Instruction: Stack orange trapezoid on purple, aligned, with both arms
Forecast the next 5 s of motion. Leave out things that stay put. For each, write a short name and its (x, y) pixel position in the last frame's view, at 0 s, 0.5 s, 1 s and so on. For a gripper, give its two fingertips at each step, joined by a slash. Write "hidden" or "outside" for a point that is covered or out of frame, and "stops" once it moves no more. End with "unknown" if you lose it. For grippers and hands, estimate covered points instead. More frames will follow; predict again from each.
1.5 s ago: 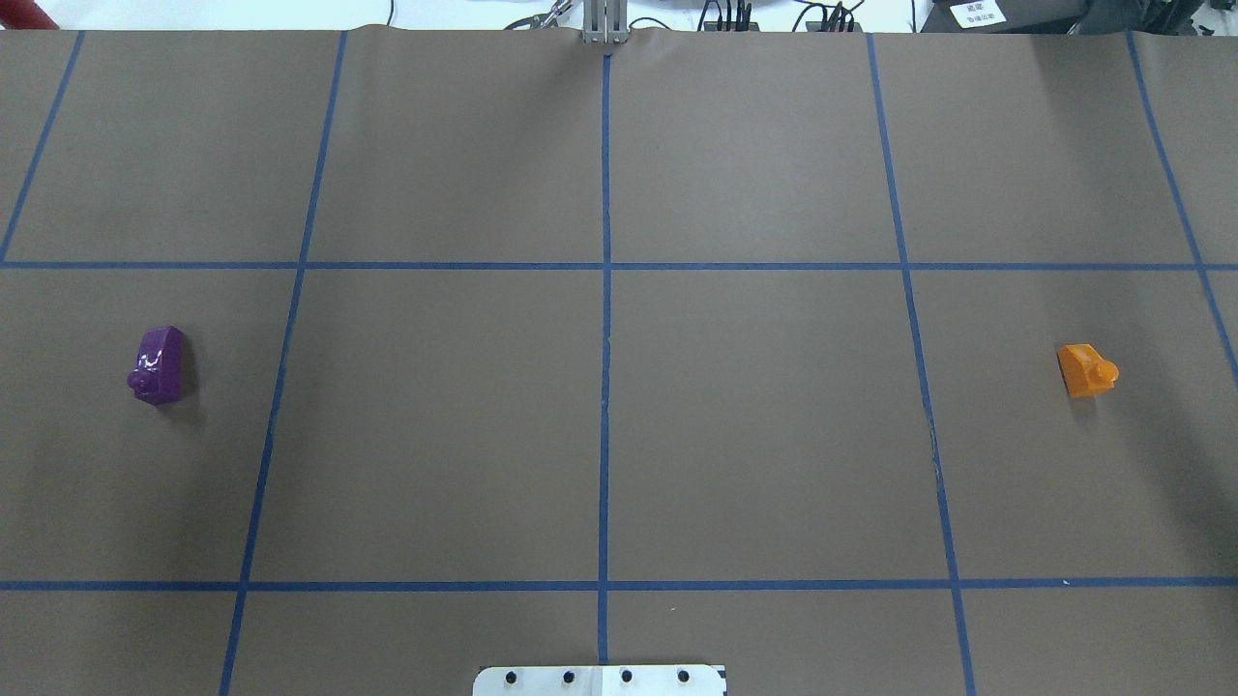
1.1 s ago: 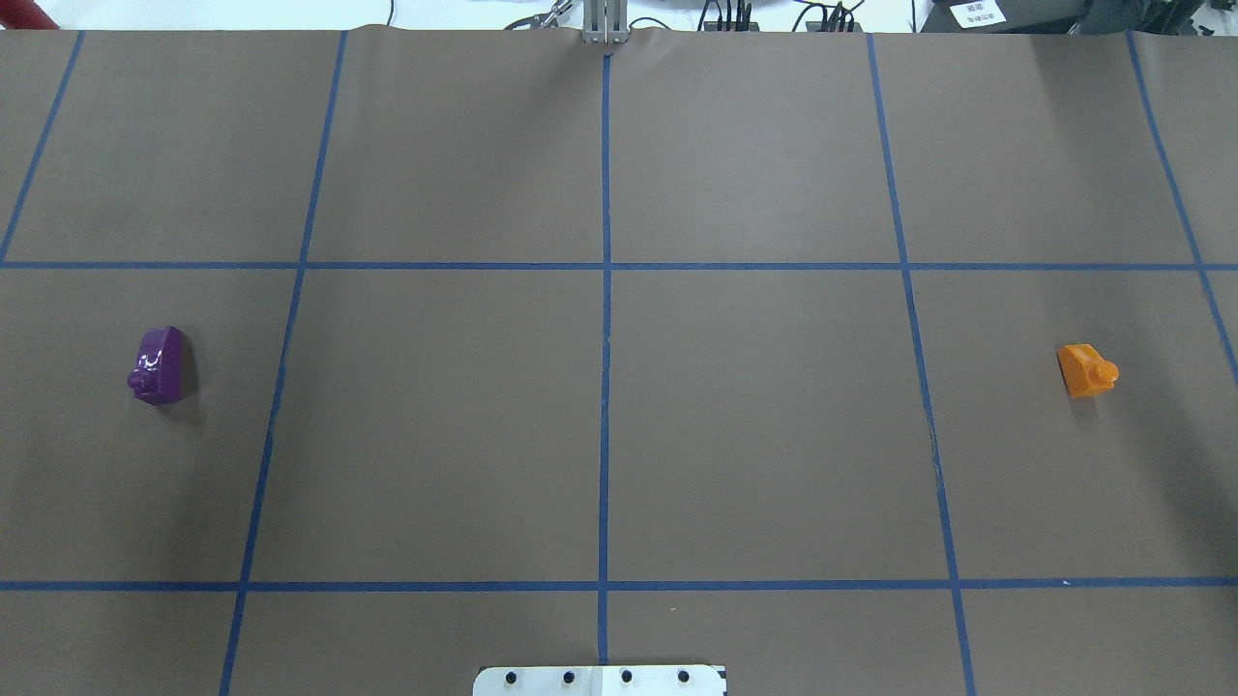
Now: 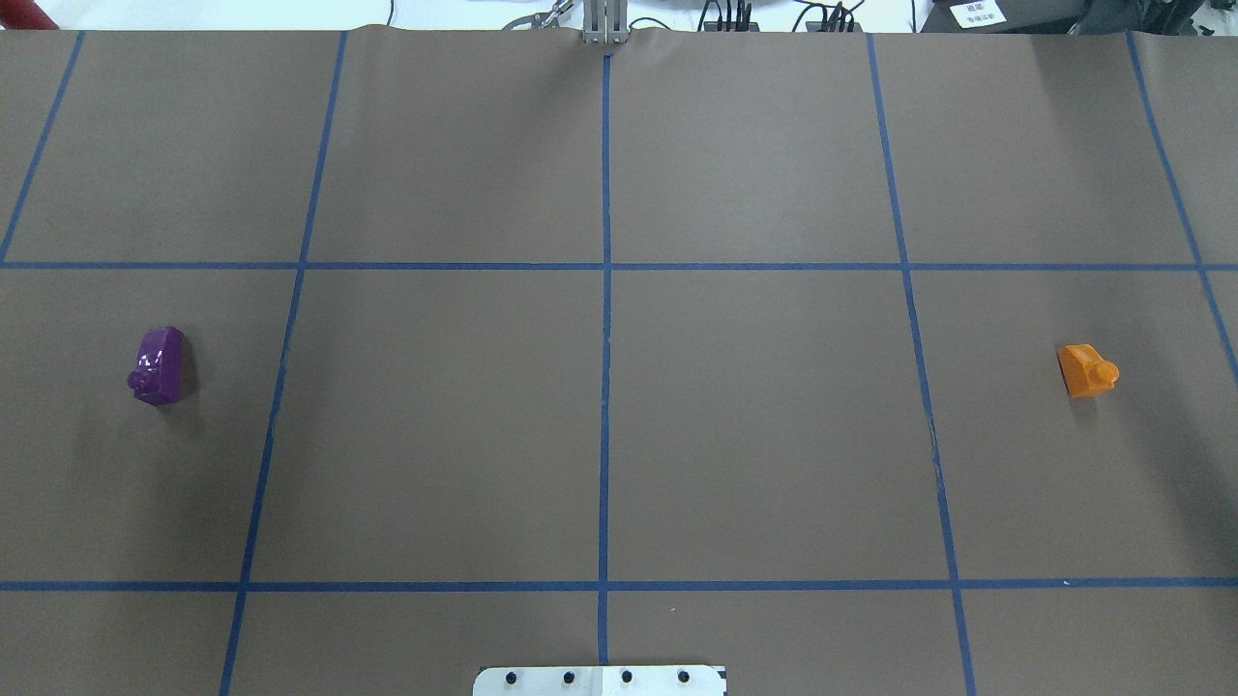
purple trapezoid block: (159, 365) (159, 365) (159, 365) (159, 365) (159, 365) (219, 359) (330, 348) (439, 337) (495, 345) (550, 353) (606, 361)
robot's left gripper: outside (25, 340)/(99, 324) (106, 378)/(178, 360) (120, 391)/(194, 378) (127, 394)/(189, 383) (148, 391)/(182, 385) (210, 359)/(237, 354) (434, 358)/(462, 357) (575, 356)/(602, 357) (594, 374)/(620, 375) (595, 379)/(621, 380)

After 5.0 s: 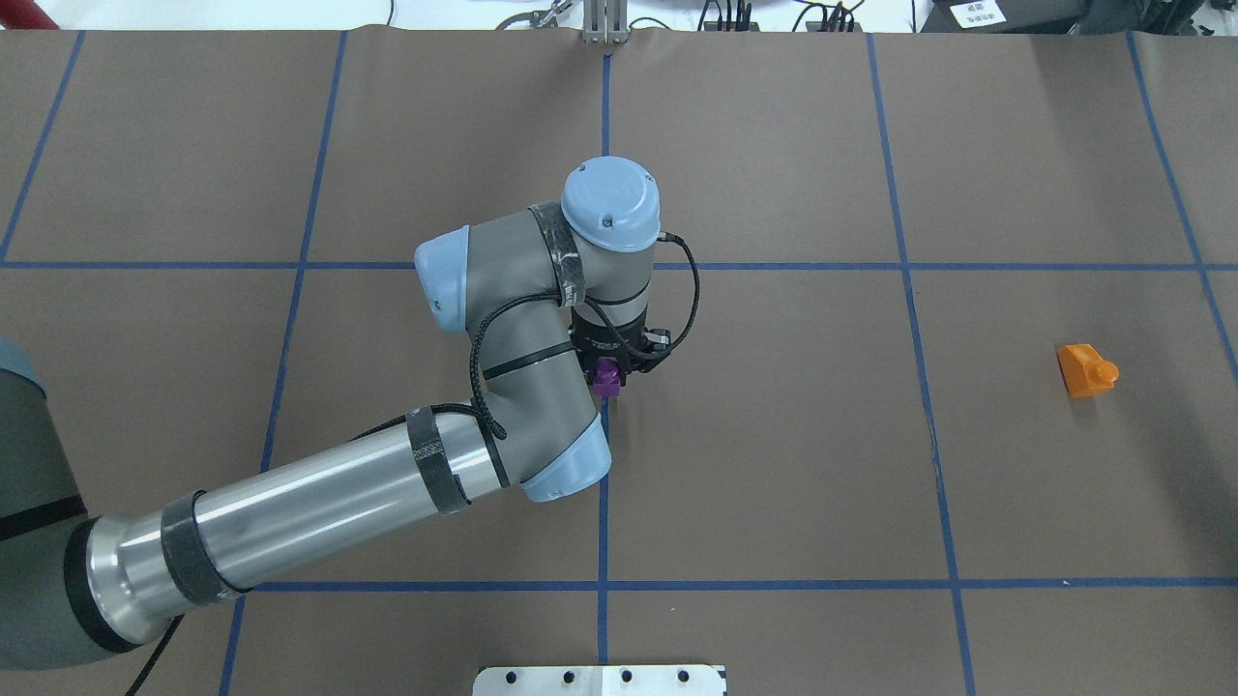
orange trapezoid block: (1087, 369) (1087, 369) (1087, 369) (1087, 369) (1087, 369) (1087, 369) (1087, 369) (1087, 369) (1085, 369) (1019, 321) (866, 301)
robot's left gripper: (595, 379)/(621, 380) (595, 383)/(621, 384) (595, 385)/(621, 386) (590, 385)/(626, 387) (574, 355)/(639, 356) (551, 294)/(626, 292) (544, 287)/(619, 284) (540, 289)/(615, 285) (540, 291)/(615, 286) (528, 289)/(603, 285) (422, 306)/(497, 308)
robot's right gripper: outside outside outside outside (1236, 311)/outside (1107, 318)/(1176, 318) (1069, 356)/(1137, 356) (1058, 378)/(1125, 375) (1067, 381)/(1094, 379) (1011, 339)/(1035, 338) (833, 313)/(858, 313)

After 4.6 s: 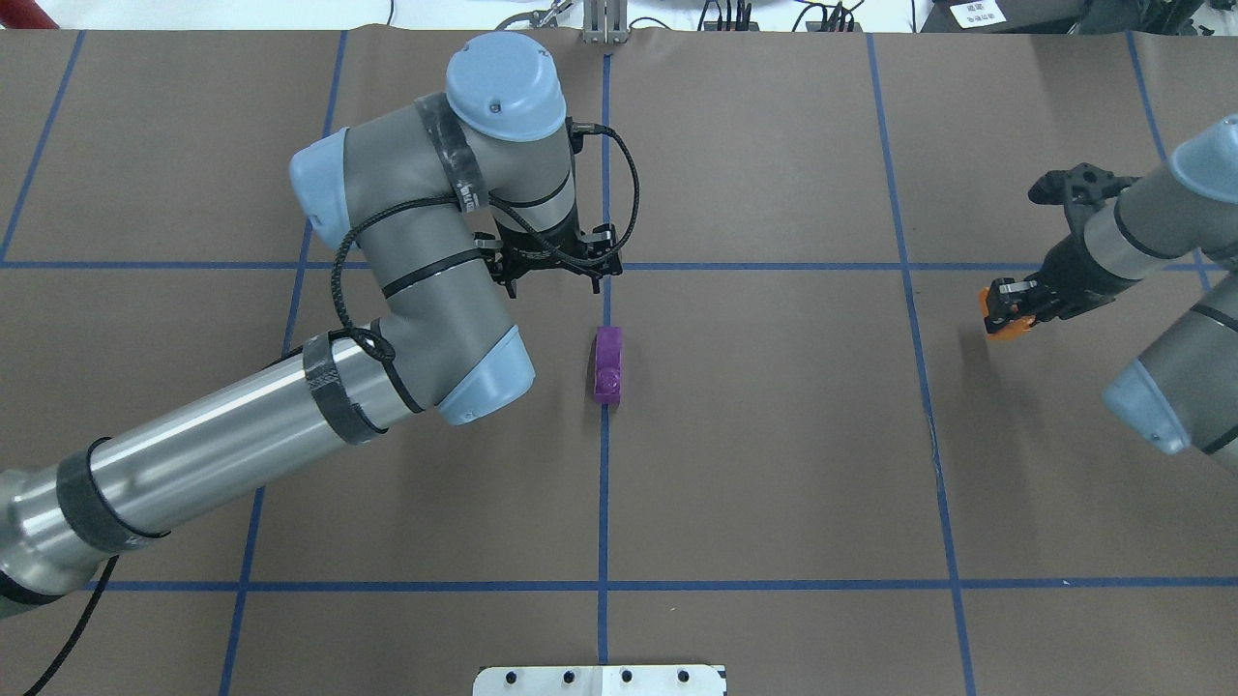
orange trapezoid block: (1006, 311) (844, 303) (703, 334) (621, 357) (616, 361) stops
robot's left gripper: (516, 292)/(591, 288) (398, 307)/(474, 311) (322, 306)/(397, 314) stops
robot's right gripper: (989, 327)/(1013, 326) (789, 318)/(816, 320) (631, 360)/(659, 360) (603, 377)/(631, 377) (602, 378)/(629, 378) (600, 378)/(628, 377) (599, 379)/(626, 378) (598, 381)/(625, 380) (600, 384)/(627, 383) (601, 385)/(629, 384) (581, 380)/(645, 379)

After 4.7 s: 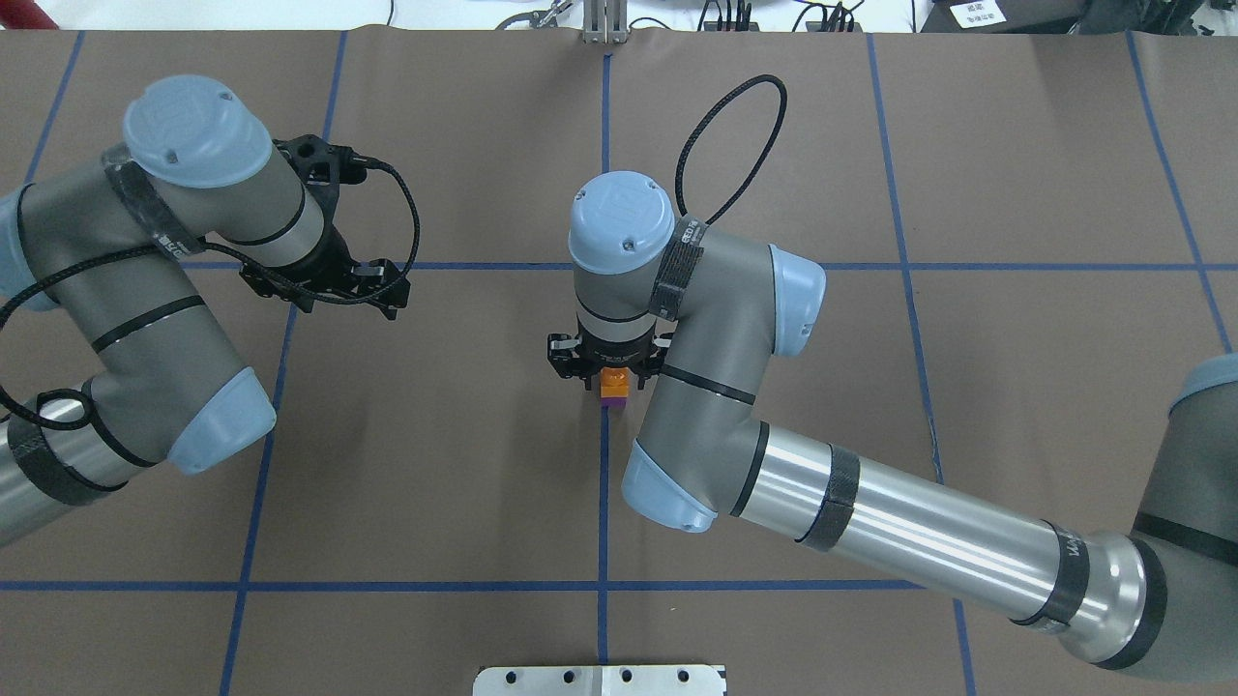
robot's left gripper: (316, 306)/(392, 313) (307, 306)/(384, 313) (170, 279)/(246, 294) outside/(17, 252) outside outside outside outside outside stops
robot's right gripper: (598, 385)/(631, 385) (581, 363)/(657, 362) (778, 310)/(855, 311) (1070, 262)/(1146, 254) outside outside outside outside outside outside outside

